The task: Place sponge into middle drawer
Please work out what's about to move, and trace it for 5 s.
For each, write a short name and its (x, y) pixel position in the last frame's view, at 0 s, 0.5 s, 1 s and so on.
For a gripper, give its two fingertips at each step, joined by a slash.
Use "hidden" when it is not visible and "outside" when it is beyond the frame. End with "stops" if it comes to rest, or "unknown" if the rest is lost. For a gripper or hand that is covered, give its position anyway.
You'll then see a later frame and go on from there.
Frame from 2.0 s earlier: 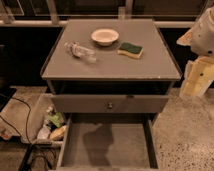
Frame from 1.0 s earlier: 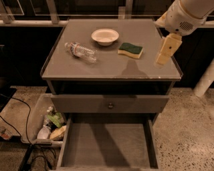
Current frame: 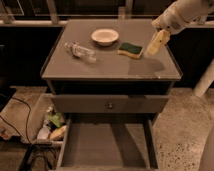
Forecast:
green and yellow sponge: (130, 50) (130, 50) (130, 50) (130, 50) (129, 51) (127, 51) (126, 51) (126, 51) (129, 52) (133, 55) (139, 62)
robot gripper: (147, 55)/(152, 24) (141, 57)/(148, 28) (136, 62)/(143, 36) (133, 63)/(140, 40) (131, 62)/(137, 43) (129, 60)/(135, 46) (129, 58)/(134, 47) (130, 58)/(134, 47) (133, 59)/(137, 47) (138, 63)/(141, 50) (144, 71)/(147, 56)

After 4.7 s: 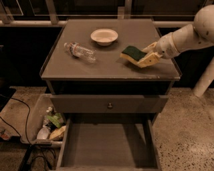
green and yellow sponge: (134, 56) (141, 64) (147, 77) (151, 95) (149, 99) (141, 115) (132, 125) (128, 127) (125, 128) (121, 130) (119, 135)
robot gripper: (139, 64)/(142, 51) (146, 75)/(149, 59) (153, 90)/(155, 70) (157, 107)/(158, 88) (154, 112)/(155, 93) (146, 128)/(148, 110) (136, 137)/(139, 121) (130, 139)/(134, 123) (128, 139)/(131, 124) (124, 140)/(127, 127) (121, 145)/(124, 131)

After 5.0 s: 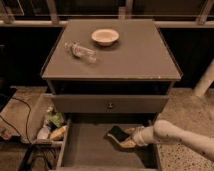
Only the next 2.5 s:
green and yellow sponge: (119, 135) (116, 139) (116, 139) (116, 139) stops
robot gripper: (121, 145)/(124, 131) (119, 148)/(122, 135) (119, 148)/(122, 135) (118, 148)/(122, 135) (118, 153)/(124, 132) (118, 157)/(127, 129)

